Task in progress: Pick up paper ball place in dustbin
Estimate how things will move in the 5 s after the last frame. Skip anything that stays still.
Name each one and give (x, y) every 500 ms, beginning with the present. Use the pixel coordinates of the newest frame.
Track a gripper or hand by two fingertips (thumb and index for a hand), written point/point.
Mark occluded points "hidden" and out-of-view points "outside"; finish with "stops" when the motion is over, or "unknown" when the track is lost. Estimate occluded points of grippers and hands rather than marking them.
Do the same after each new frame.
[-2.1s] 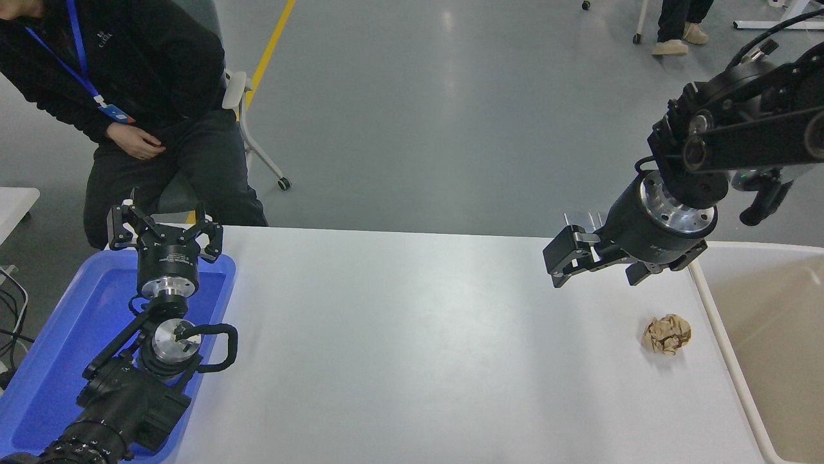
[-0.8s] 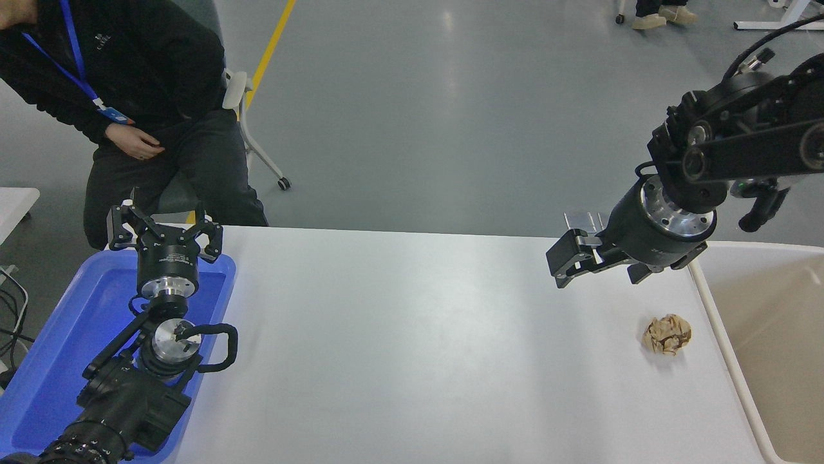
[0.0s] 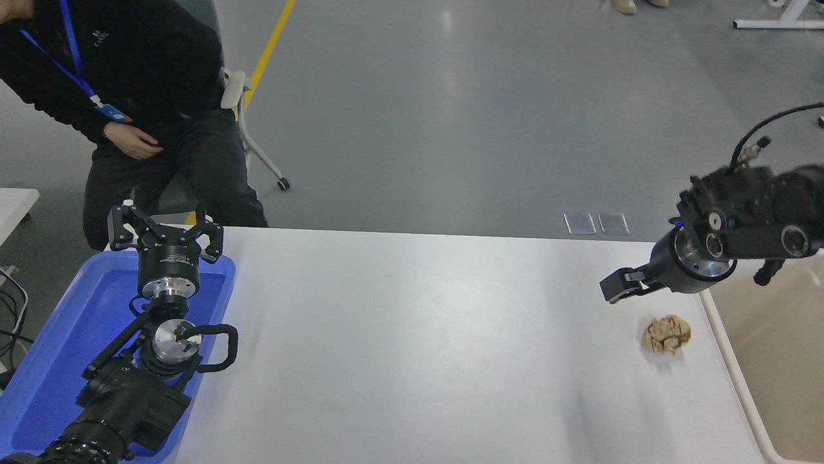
crumpled brown paper ball: (667, 334) (667, 334) (667, 334) (667, 334) (667, 334) (668, 334) (671, 332) (668, 317) (681, 283) (720, 231) (740, 205)
robot's right gripper: (614, 293)/(671, 283) (641, 301)/(695, 294) (662, 315)/(716, 312) (651, 320)/(704, 319) (643, 335)/(695, 333) (646, 333)/(696, 330) (672, 332)/(672, 332) (667, 318)/(667, 318) (680, 281)/(680, 281) (725, 227)/(725, 227) (792, 149)/(792, 149)

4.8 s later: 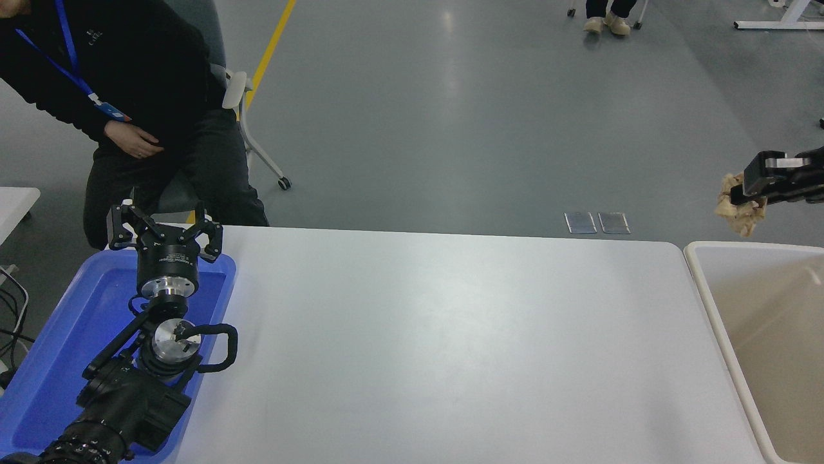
crumpled brown paper ball: (740, 205) hidden hidden hidden (798, 338) hidden hidden hidden hidden hidden hidden
person's hand: (157, 140)/(162, 150) (157, 140)/(162, 150) (157, 140)/(162, 150) (157, 140)/(162, 150) (157, 140)/(162, 150) (157, 140)/(162, 150) (138, 148)/(142, 156) (133, 189)/(111, 207) (170, 219)/(150, 232) (214, 218)/(189, 224) (304, 205)/(276, 208)
robot's right gripper: (748, 195)/(748, 195) outside outside outside (817, 323)/(813, 374) (809, 308)/(805, 359) (787, 224)/(795, 275) (714, 185)/(742, 229) (664, 150)/(673, 201) (649, 123)/(619, 174) (664, 141)/(618, 176)

